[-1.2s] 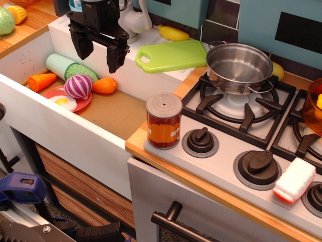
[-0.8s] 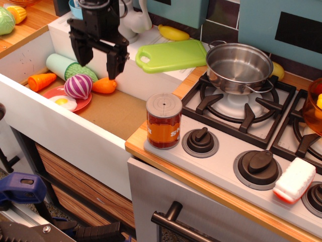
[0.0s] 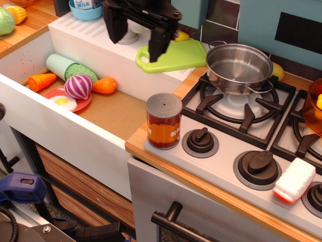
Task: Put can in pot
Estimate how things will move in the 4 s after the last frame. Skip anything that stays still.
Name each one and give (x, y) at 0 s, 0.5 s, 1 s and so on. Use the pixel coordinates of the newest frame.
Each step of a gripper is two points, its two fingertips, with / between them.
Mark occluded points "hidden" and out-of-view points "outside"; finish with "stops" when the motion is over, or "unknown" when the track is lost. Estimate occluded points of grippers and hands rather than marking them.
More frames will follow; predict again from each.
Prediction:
orange-labeled can: (164, 121) (164, 121) (164, 121) (164, 121) (163, 120) (162, 119) (162, 118) (161, 99) (164, 43)
black robot gripper: (115, 43)/(152, 62) (138, 77)/(180, 97) (151, 89)/(192, 109) (147, 94)/(187, 113) (144, 100)/(182, 118) (143, 107)/(180, 123) (141, 114)/(178, 129) (142, 94)/(178, 109) (145, 36)/(182, 53)

